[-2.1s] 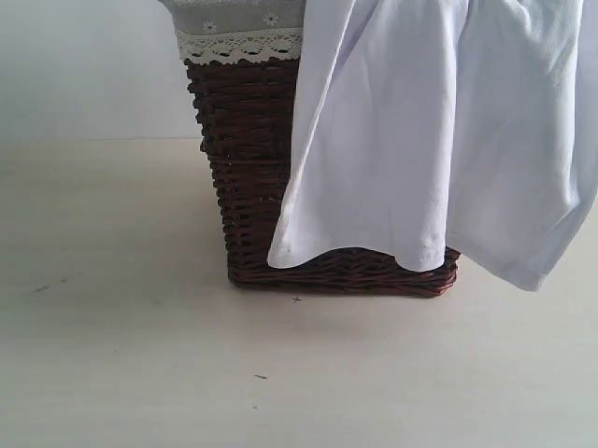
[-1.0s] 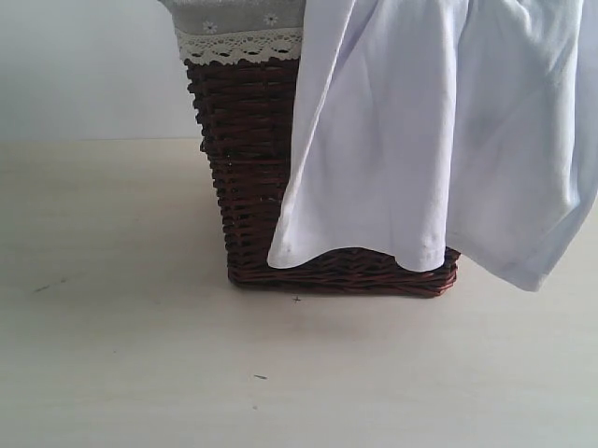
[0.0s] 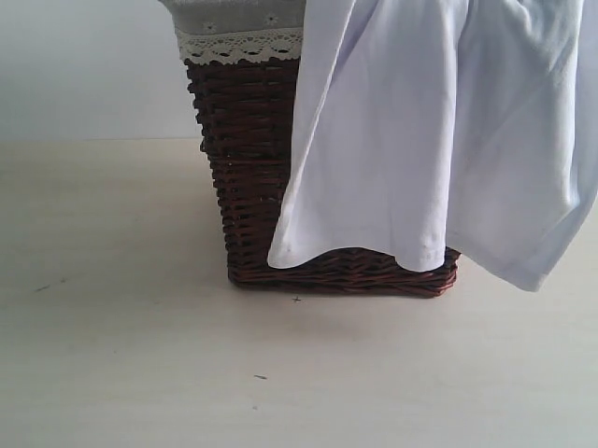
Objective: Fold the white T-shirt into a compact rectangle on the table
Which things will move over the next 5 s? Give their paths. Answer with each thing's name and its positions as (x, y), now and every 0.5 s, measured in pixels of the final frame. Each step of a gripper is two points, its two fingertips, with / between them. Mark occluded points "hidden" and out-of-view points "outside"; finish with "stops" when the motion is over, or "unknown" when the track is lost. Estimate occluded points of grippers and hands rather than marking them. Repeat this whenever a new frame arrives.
white T-shirt: (439, 131) (439, 131) (439, 131) (436, 130) (428, 127) (453, 106) hidden hidden hidden (411, 168) (403, 234)
robot's right gripper: outside outside outside (524, 133)/outside (503, 88)/(545, 75) outside outside outside outside outside outside

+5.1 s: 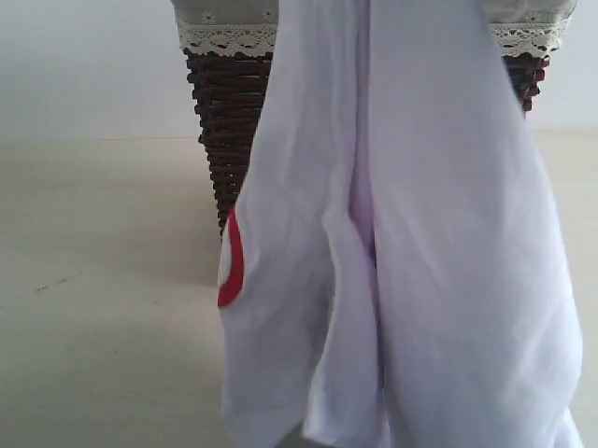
white T-shirt: (402, 247) (326, 328) (328, 327) (340, 306) (330, 288) (319, 261) (308, 233) (172, 243) (231, 319) (242, 336) (241, 338)
dark brown wicker basket: (359, 138) (361, 133) (362, 115) (353, 98) (344, 97) (338, 99) (332, 101) stops
robot's right gripper: outside (305, 194)/(306, 192) (349, 163)/(350, 162) (331, 113)/(332, 112) (303, 103)/(304, 102) (297, 119)/(298, 119) outside outside (394, 175)/(431, 150) (400, 112)/(444, 91) outside

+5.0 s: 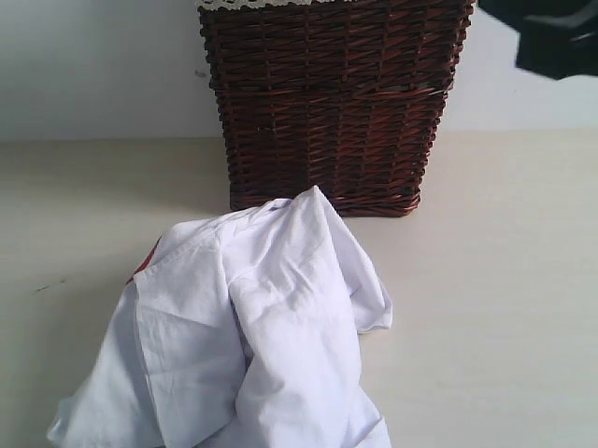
white T-shirt: (241, 338) (241, 338) (241, 338) (241, 338) (241, 338) (241, 338) (241, 337) (199, 318) (159, 291) (121, 255) (75, 270)
robot's left gripper: outside outside outside (151, 356)/(201, 384) (105, 341)/(163, 346) (145, 336)/(200, 340) (171, 341)/(197, 345) (175, 314)/(177, 315) outside outside outside

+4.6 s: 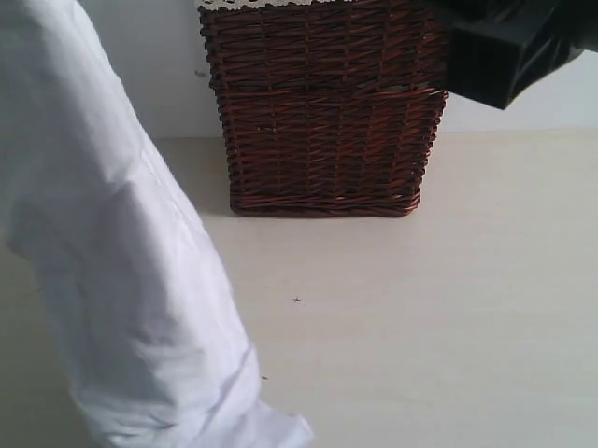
white T-shirt: (112, 247) (65, 275) (75, 266) (84, 257) (93, 247) (142, 214) (153, 228) (116, 267) (77, 293) (61, 308) (77, 294)
robot's right gripper: outside outside (257, 44)/outside (145, 244)/(187, 184) (86, 236)/(131, 182) (159, 155)/(161, 153) outside outside/(68, 27) (150, 355)/(180, 309) outside/(155, 391) (137, 424)/(141, 411)

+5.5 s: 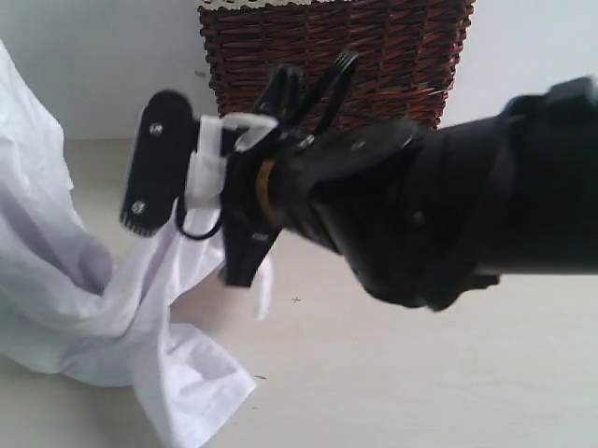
white T-shirt: (93, 280) (210, 200) (291, 179) (313, 198) (305, 214) (274, 285) (218, 358) (198, 377) (206, 375) (206, 375) (196, 361)
robot's left gripper: outside outside outside outside outside outside outside outside (73, 295)/(80, 297) (126, 342)/(127, 342) (83, 271)/(83, 271)
robot's right gripper: (219, 163)/(220, 161) outside outside outside outside (386, 99)/(386, 96) (299, 400)/(298, 395) outside (398, 293)/(416, 239) (391, 287)/(412, 234) (391, 288)/(412, 236)

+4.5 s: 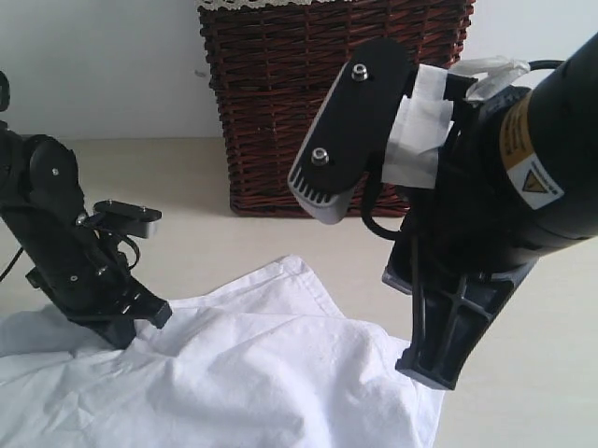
white T-shirt: (206, 375) (196, 361) (196, 361) (196, 361) (199, 360) (204, 348) (192, 335) (193, 354) (198, 369) stops
robot's left gripper: (126, 342)/(127, 342) (83, 271)/(83, 271) (196, 246)/(231, 275) (268, 251)/(310, 275) (269, 259)/(272, 261) (259, 184)/(261, 185) (222, 117)/(224, 119) (100, 409)/(101, 413) outside outside (174, 330)/(175, 330)
robot's right gripper: (391, 287)/(412, 234) (391, 288)/(412, 236) (447, 227)/(479, 179) (492, 183)/(532, 135) (489, 191)/(528, 144) (488, 192)/(528, 145) (488, 193)/(527, 146) (581, 100)/outside (583, 94)/outside stops

